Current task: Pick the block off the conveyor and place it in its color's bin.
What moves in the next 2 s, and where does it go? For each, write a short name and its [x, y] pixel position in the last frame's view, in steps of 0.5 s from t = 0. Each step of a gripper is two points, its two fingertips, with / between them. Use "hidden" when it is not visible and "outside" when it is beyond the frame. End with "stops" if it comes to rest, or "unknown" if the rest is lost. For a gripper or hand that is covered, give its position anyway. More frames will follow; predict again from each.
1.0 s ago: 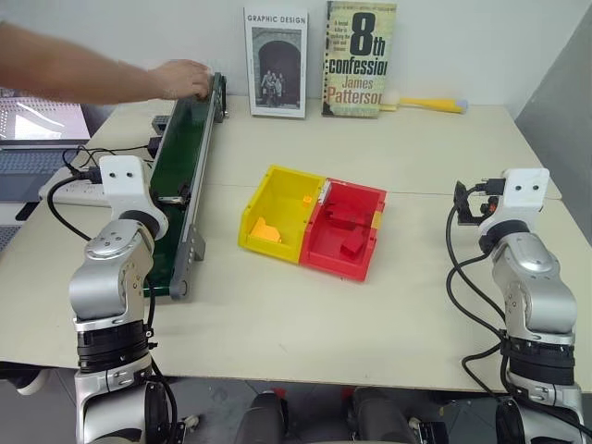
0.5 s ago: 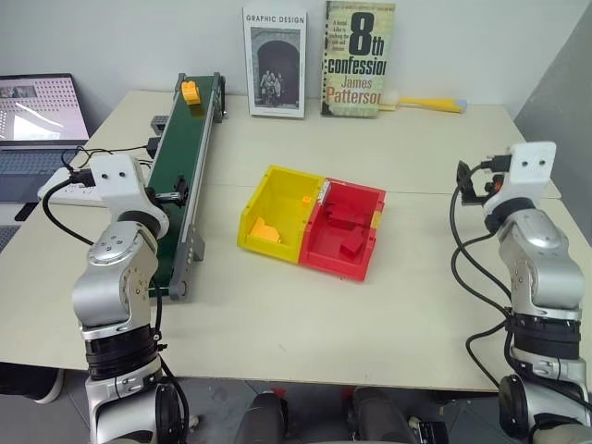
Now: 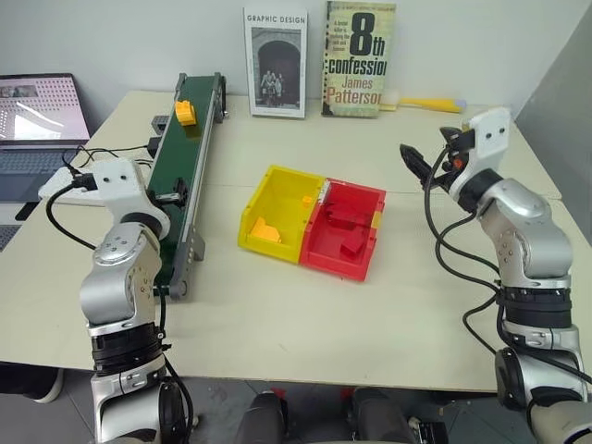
yellow-orange toy block: [185, 113] [182, 131] [175, 154] [167, 179] [166, 187]
left gripper: [180, 177]/[137, 180] [180, 169]/[137, 173] [186, 166]/[143, 172] [182, 169]/[152, 175] [170, 172]/[154, 177]
right gripper: [401, 145]/[440, 129] [327, 188]/[343, 144] [326, 199]/[343, 154] [328, 198]/[347, 155] [331, 195]/[350, 154]

